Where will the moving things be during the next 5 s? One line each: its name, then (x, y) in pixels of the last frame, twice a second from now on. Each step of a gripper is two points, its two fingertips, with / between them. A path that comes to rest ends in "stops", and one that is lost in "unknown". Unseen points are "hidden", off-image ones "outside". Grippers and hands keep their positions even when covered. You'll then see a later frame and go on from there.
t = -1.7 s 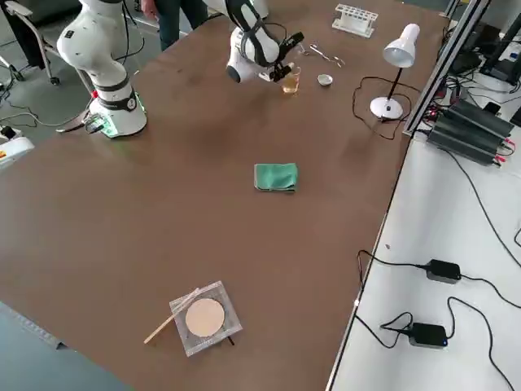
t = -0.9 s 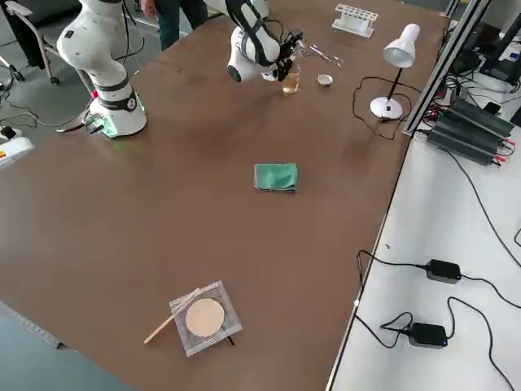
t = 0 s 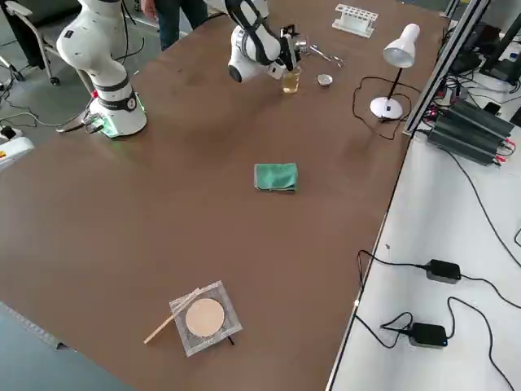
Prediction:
empty clear glass beaker: (297, 46) (293, 52) (290, 58) (276, 77) (252, 108) (234, 131) (228, 139) (223, 147) (221, 150) stops
robot's right gripper: (302, 44)/(300, 34) (301, 50)/(297, 42) (300, 55)/(295, 48) (287, 76)/(280, 71) (260, 112)/(252, 107) (242, 133)/(234, 128) (236, 143)/(228, 138) (232, 147)/(224, 143) (229, 151)/(221, 147) stops

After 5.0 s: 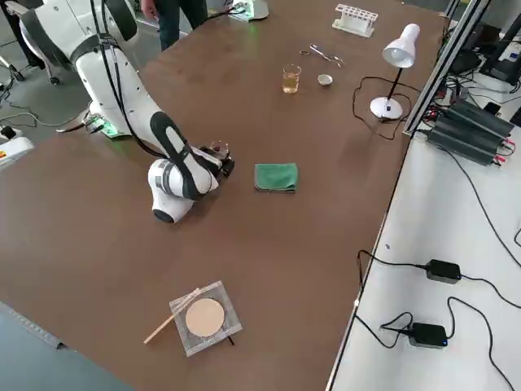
robot's right gripper: (230, 153)/(220, 148) (231, 154)/(218, 148) (234, 155)/(214, 146) (234, 156)/(213, 146) (233, 155)/(211, 145) (232, 151)/(210, 141) (234, 147)/(211, 137) (244, 133)/(221, 119) (259, 110)/(238, 89) (277, 85)/(264, 57) (285, 76)/(281, 44)

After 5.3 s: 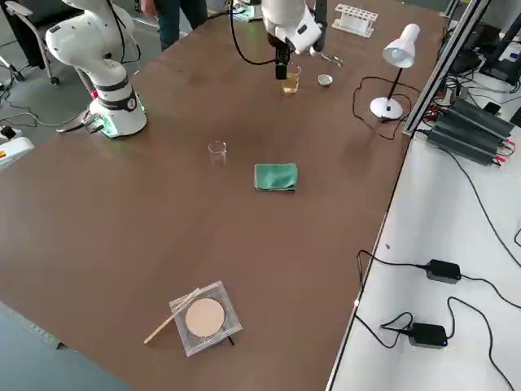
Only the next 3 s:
robot's right gripper: (281, 76)/(284, 46) (285, 67)/(291, 41) (282, 51)/(291, 28) (271, 45)/(287, 28) (261, 55)/(278, 37) (246, 51)/(265, 34) (244, 54)/(263, 37)

